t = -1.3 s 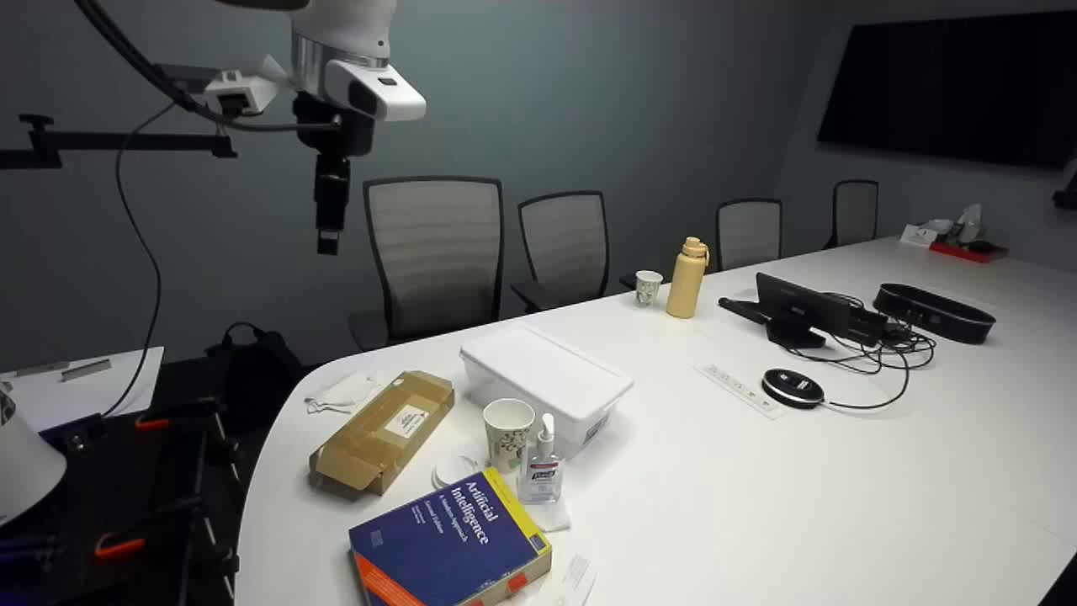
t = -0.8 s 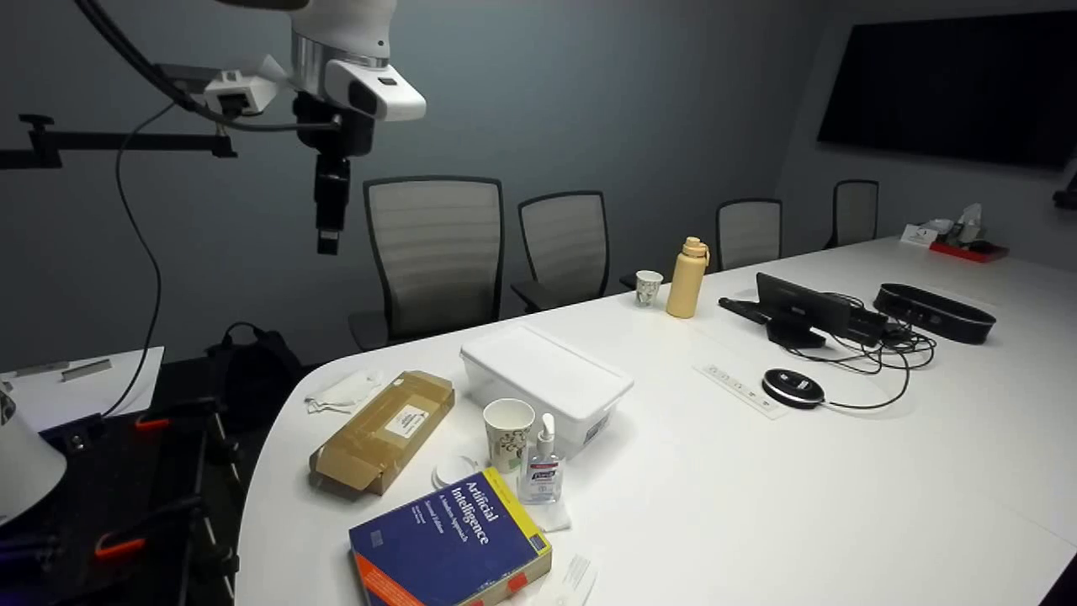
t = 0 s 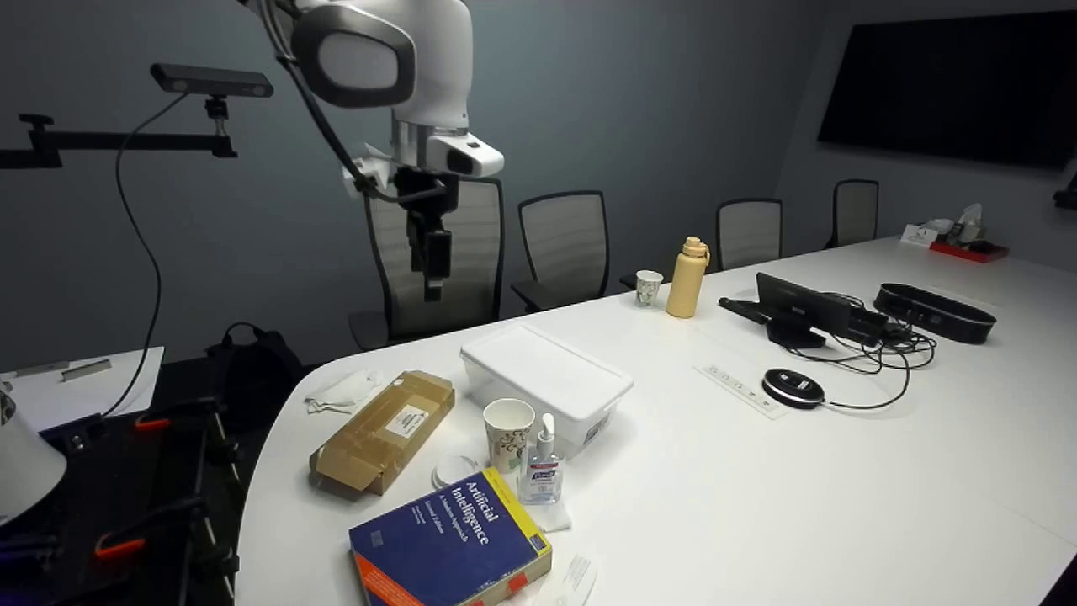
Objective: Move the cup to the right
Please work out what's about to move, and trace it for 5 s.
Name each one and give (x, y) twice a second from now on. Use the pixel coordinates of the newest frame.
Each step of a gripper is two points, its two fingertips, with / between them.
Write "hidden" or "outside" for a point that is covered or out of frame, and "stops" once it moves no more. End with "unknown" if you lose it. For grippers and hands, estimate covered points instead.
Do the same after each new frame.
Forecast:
patterned paper cup: (508, 434) (508, 434) (508, 434) (508, 434) (508, 434) (508, 434) (508, 434) (509, 433) (509, 431) (512, 420) (511, 376)
gripper: (435, 300)/(421, 273) (495, 341)/(475, 315) (522, 374)/(498, 345) (521, 381)/(495, 353) (511, 395)/(485, 367) (503, 412)/(479, 383) (497, 421)/(475, 393) (490, 418)/(481, 407) (491, 416)/(490, 415) (503, 403)/(502, 402) (499, 357)/(498, 356)

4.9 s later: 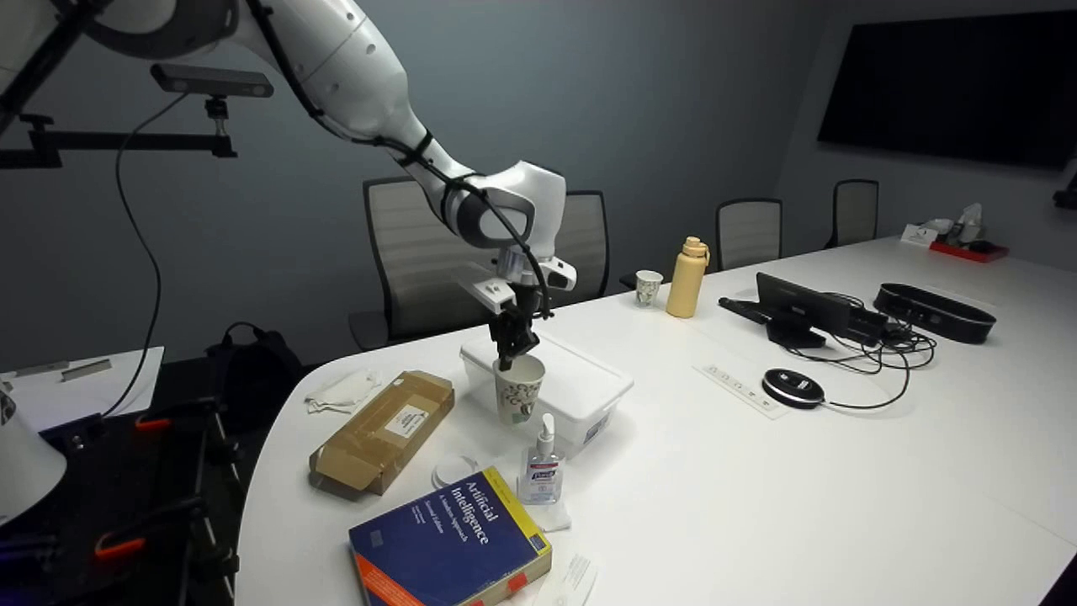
patterned paper cup: (518, 387) (491, 363) (472, 384) (471, 433) (477, 498) (472, 555) (450, 589) hidden hidden hidden hidden
gripper: (505, 370)/(504, 369) (479, 338)/(478, 337) (461, 356)/(461, 355) (461, 403)/(460, 402) (478, 460)/(477, 458) (474, 527)/(474, 525) (442, 586)/(443, 583) outside outside outside/(445, 594) outside/(483, 540)

